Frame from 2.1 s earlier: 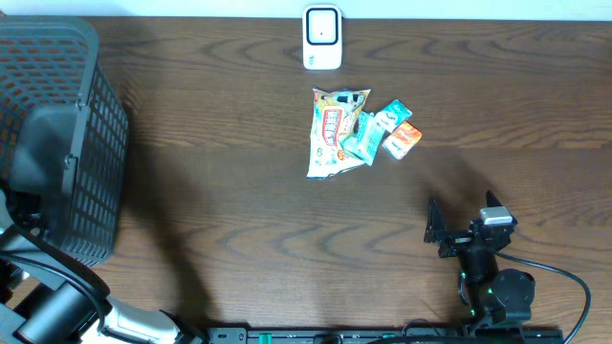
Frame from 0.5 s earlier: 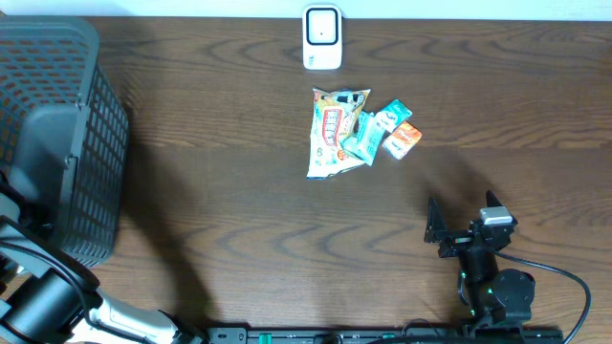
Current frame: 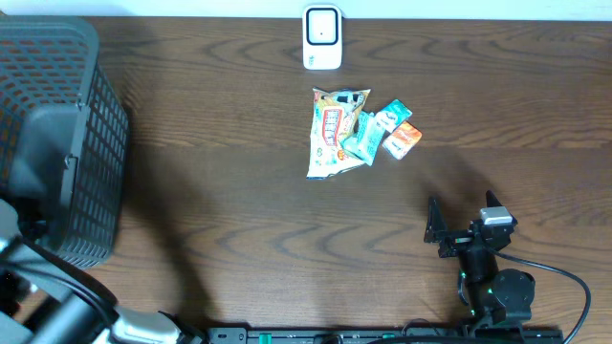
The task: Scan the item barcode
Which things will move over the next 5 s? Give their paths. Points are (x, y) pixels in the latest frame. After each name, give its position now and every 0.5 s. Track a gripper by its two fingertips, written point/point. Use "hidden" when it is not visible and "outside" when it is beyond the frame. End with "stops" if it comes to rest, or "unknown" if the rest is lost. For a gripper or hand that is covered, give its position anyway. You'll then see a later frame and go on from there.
dark green square packet: hidden hidden hidden (4, 91) (109, 64) (234, 80) (289, 122) (291, 135) (287, 139) (283, 143) (283, 143)
robot's left gripper: (22, 241)/(25, 232) (11, 227)/(13, 218) (15, 180)/(16, 171) (4, 106)/(6, 98) (115, 78)/(120, 73) (257, 99)/(262, 95) (290, 126)/(299, 122) (288, 130)/(305, 123) (276, 94)/(295, 88) (189, 137)/(239, 126) (173, 172)/(225, 161)

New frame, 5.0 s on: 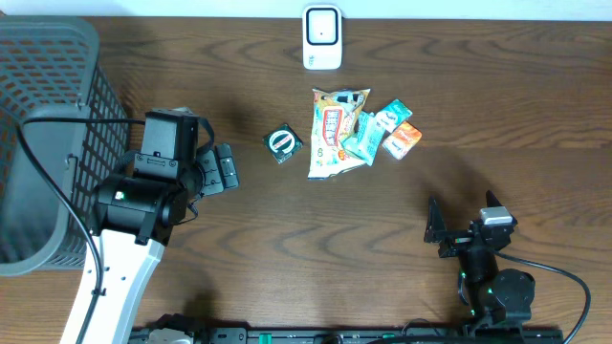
robot's right gripper: (432, 198)/(483, 192) (434, 197)/(485, 192) (413, 205)/(450, 195) (439, 202)/(460, 183) (540, 211)/(574, 185) (491, 99)/(552, 105) (428, 95)/(478, 88) (404, 114)/(443, 102) (400, 89)/(432, 92) (400, 68)/(436, 77) (426, 91)/(470, 106)

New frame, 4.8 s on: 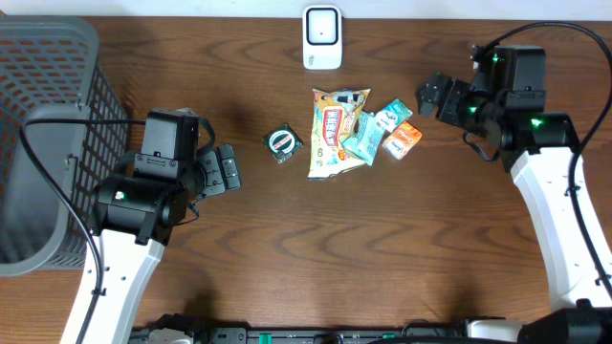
robot's right gripper: (419, 91)/(462, 105) (428, 91)/(473, 106) (417, 106)/(456, 120) (410, 127)/(437, 138) (401, 127)/(423, 138) (400, 133)/(407, 136) (400, 134)/(400, 134) (406, 146)/(406, 146) (432, 183)/(432, 183) (409, 124)/(409, 124) (401, 133)/(401, 133)

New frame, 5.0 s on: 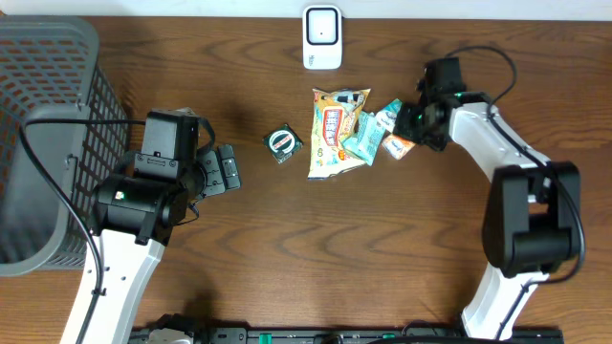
orange tissue pack: (402, 140) (411, 162) (423, 168) (426, 169) (425, 169) (425, 169) (397, 166) (376, 168) (392, 167) (398, 154) (388, 148)
robot's right gripper: (401, 133)/(401, 133) (414, 162)/(414, 162) (432, 155)/(432, 155) (417, 144)/(442, 152) (413, 157)/(434, 164) (418, 164)/(418, 164) (383, 156)/(383, 156) (369, 163)/(369, 163) (405, 164)/(405, 164) (403, 152)/(403, 152) (392, 139)/(392, 139)

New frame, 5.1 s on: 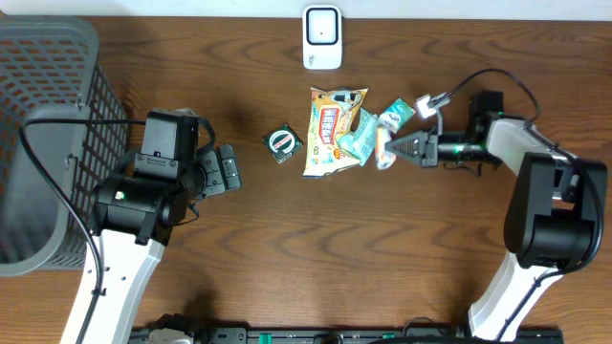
orange tissue pack: (385, 147) (384, 172) (389, 173) (399, 172) (406, 173) (406, 173) (406, 173) (406, 173) (405, 174) (403, 175) (398, 169)
robot's right gripper: (387, 146)/(387, 146) (387, 171)/(387, 171) (395, 170)/(399, 172) (417, 161)/(425, 164) (412, 164)/(433, 169) (408, 161)/(440, 172) (409, 160)/(429, 166) (407, 162)/(426, 166) (403, 161)/(420, 164) (399, 170)/(412, 172) (394, 174)/(394, 174)

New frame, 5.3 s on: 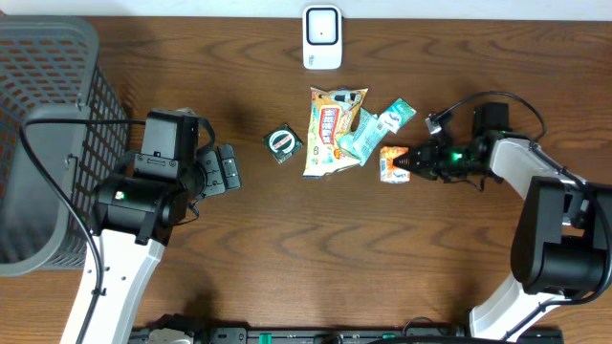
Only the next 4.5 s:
orange tissue pack: (395, 164) (378, 158) (365, 157) (357, 158) (351, 160) (351, 160) (351, 160) (351, 163) (359, 171) (379, 145)
robot's right gripper: (396, 162)/(396, 162) (378, 151)/(378, 151) (369, 153)/(369, 153) (352, 156)/(352, 156) (351, 156)/(351, 156) (351, 156)/(351, 156) (351, 156)/(351, 156) (351, 156)/(351, 156) (358, 178)/(358, 178) (380, 125)/(380, 125)

